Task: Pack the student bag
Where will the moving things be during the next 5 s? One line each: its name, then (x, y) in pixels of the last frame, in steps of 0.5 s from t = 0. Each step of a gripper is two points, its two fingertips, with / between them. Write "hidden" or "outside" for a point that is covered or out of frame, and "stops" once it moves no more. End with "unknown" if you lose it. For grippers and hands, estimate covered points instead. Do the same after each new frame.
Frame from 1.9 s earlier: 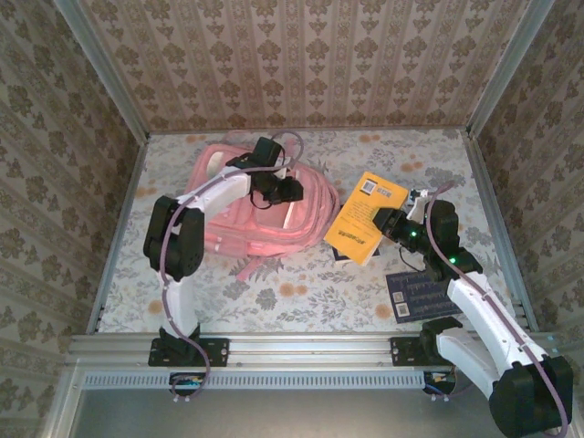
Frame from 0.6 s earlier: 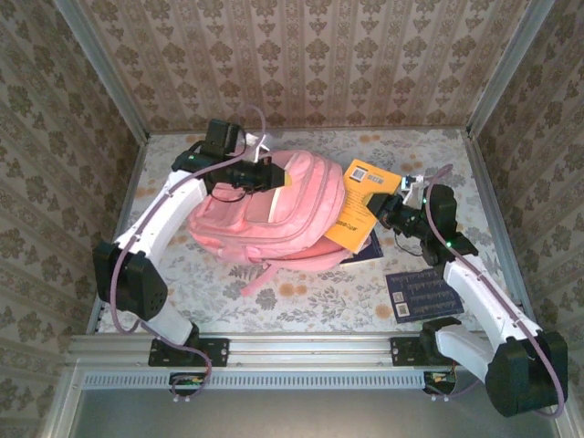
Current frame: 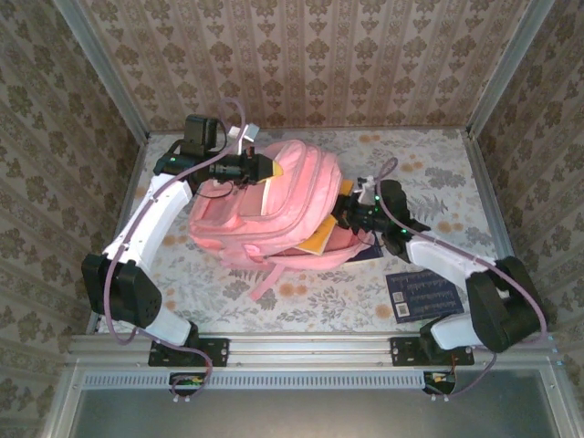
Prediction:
pink backpack: (274, 207) (273, 204) (270, 200) (257, 195) (242, 201) (237, 200) stops
navy book with yellow label: (355, 235) (355, 235) (355, 235) (355, 235) (355, 235) (355, 235) (355, 235) (355, 235) (354, 234) (347, 231) (340, 234)
robot's left gripper: (281, 172)/(281, 172) (282, 170)/(282, 170) (274, 164)/(275, 164) (265, 163)/(265, 163) (262, 176)/(272, 173) (312, 210)/(326, 206) (324, 232)/(339, 224) (337, 228)/(350, 221) (347, 223)/(348, 223) (349, 215)/(350, 214) (343, 220)/(343, 219)
robot's right gripper: (322, 205)/(323, 207) (271, 195)/(276, 203) (288, 194)/(311, 202) (332, 209)/(359, 214) (363, 217)/(394, 223) (366, 220)/(394, 232) (362, 219)/(384, 235) (362, 219)/(381, 238) (363, 219)/(381, 238) (359, 217)/(366, 238) (348, 224)/(351, 240)

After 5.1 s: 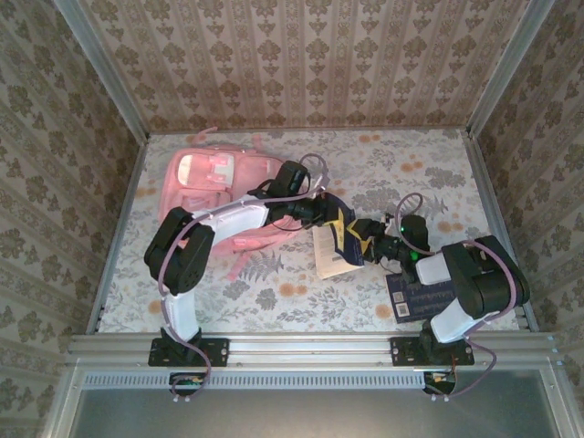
navy book with yellow label: (339, 235) (332, 238) (343, 226) (349, 215) (348, 215) (348, 214) (346, 210) (344, 206) (345, 207) (349, 210) (353, 214)
robot's left gripper: (342, 219)/(342, 219) (317, 234)/(329, 230) (302, 238)/(317, 229) (318, 221)/(328, 209) (335, 210)/(340, 201) (319, 213)/(324, 201) (322, 215)/(333, 202) (336, 208)/(338, 204) (331, 213)/(336, 207) (264, 179)/(276, 174) (267, 196)/(275, 193)
robot's right gripper: (347, 227)/(349, 240) (346, 238)/(347, 240) (358, 223)/(358, 225) (363, 216)/(364, 217) (362, 218)/(363, 220) (363, 217)/(363, 219) (362, 208)/(363, 210) (359, 205)/(360, 207) (350, 208)/(351, 210) (361, 211)/(362, 212) (361, 213)/(362, 214)

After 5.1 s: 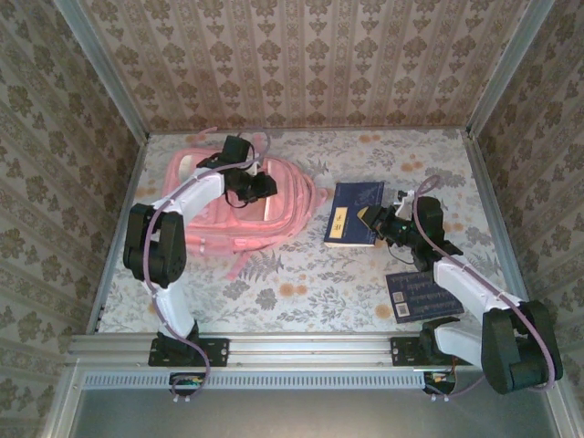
pink backpack: (239, 200) (246, 201) (248, 200) (248, 198) (248, 196) (250, 198) (270, 208) (310, 227) stops
navy book with yellow label: (354, 214) (356, 210) (327, 198) hidden hidden hidden hidden hidden hidden hidden hidden
navy book with white barcodes: (424, 295) (424, 295) (424, 295) (424, 295) (424, 295) (424, 295) (424, 295) (424, 295) (420, 295) (398, 298) (388, 303)
robot's left gripper: (269, 195)/(276, 193) (276, 190)/(276, 190) (254, 168)/(254, 168) (254, 165)/(254, 165) (249, 162)/(249, 161) (246, 163)/(246, 163) (276, 192)/(283, 190) (263, 189)/(282, 189) (347, 233)/(363, 239) (350, 256)/(365, 261) (345, 263)/(360, 268)
robot's right gripper: (359, 213)/(360, 215) (360, 212)/(362, 213) (336, 199)/(337, 200) (282, 184)/(283, 186) (245, 186)/(259, 199) (274, 195)/(294, 205) (337, 198)/(366, 209) (433, 244)/(457, 271) (435, 255)/(453, 283) (404, 250)/(425, 274) (390, 251)/(415, 273)

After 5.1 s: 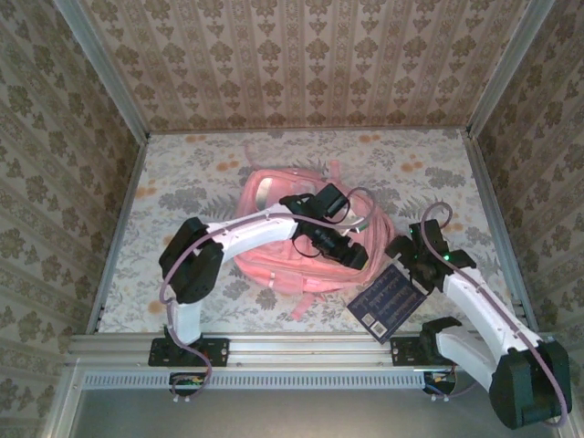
pink backpack: (313, 230) (287, 211) (265, 195) (257, 193) stops
navy book with white barcodes: (387, 304) (368, 294) (352, 284) (346, 277) (345, 276) (340, 272) (342, 261) (346, 253) (351, 253) (353, 258) (354, 259)
robot's left gripper: (349, 263)/(364, 269) (337, 248)/(353, 252) (292, 215)/(309, 215) (318, 260)/(334, 262) (326, 267)/(340, 265) (338, 263)/(340, 263) (338, 249)/(339, 249) (341, 245)/(342, 245) (344, 246)/(344, 245) (327, 248)/(337, 242) (337, 249)/(341, 247)
robot's right gripper: (394, 251)/(419, 273) (391, 276)/(416, 300) (355, 243)/(376, 265) (358, 260)/(380, 276) (353, 267)/(368, 282) (351, 264)/(364, 278) (353, 257)/(367, 276) (354, 240)/(359, 254) (358, 249)/(359, 250) stops

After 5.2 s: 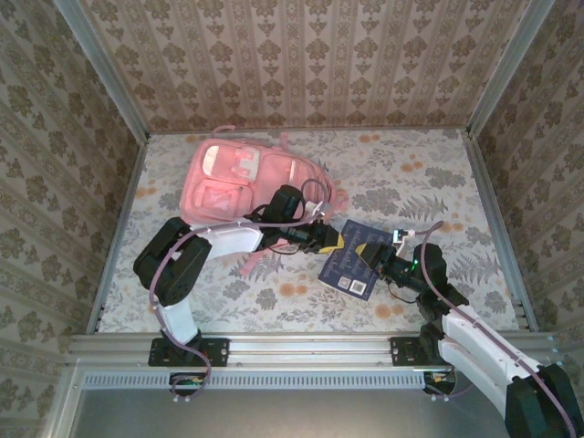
pink backpack: (257, 193) (257, 193) (259, 193) (263, 194) (266, 194) (269, 195) (266, 203) (265, 207) (265, 206) (262, 204) (268, 209)
navy book with white barcodes: (355, 260) (361, 257) (363, 256) (363, 257) (363, 258) (370, 250) (366, 229) hidden hidden hidden hidden
robot's left gripper: (340, 248)/(343, 246) (302, 206)/(314, 202) (284, 203)/(297, 199) (290, 199)/(302, 195) (297, 197)/(303, 195) (303, 194)/(303, 194) (284, 182)/(284, 182) (273, 183)/(273, 183) (272, 179)/(272, 179) (267, 178)/(267, 178) (289, 196)/(289, 196)
robot's right gripper: (356, 249)/(358, 253) (363, 243)/(365, 245) (365, 245)/(367, 246) (363, 245)/(365, 246) (364, 249)/(366, 250) (373, 246)/(374, 247) (377, 220)/(379, 221) (326, 200)/(327, 202) (264, 184)/(270, 194) (285, 194)/(302, 207) (341, 203)/(360, 212)

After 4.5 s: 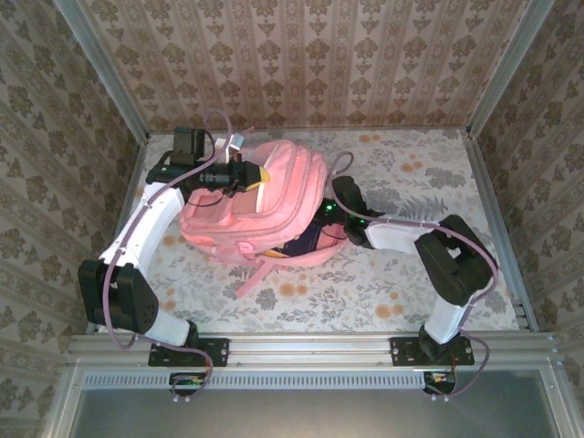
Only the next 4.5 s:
pink backpack: (262, 204) (268, 209) (276, 205) stops
robot's left gripper: (267, 178)/(267, 177) (288, 195)/(288, 195) (312, 191)/(314, 190) (282, 190)/(295, 184) (247, 194)/(260, 186) (243, 198)/(255, 190) (233, 239)/(254, 221) (248, 241)/(263, 223) (256, 236)/(259, 231) (256, 233)/(257, 231)
robot's right gripper: (285, 193)/(301, 206) (340, 202)/(359, 212) (335, 239)/(343, 239) (299, 279)/(307, 273) (280, 265)/(290, 261) (279, 257)/(286, 256) (285, 258)/(286, 258) (285, 261)/(285, 261) (286, 260)/(287, 260) (296, 259)/(297, 259)

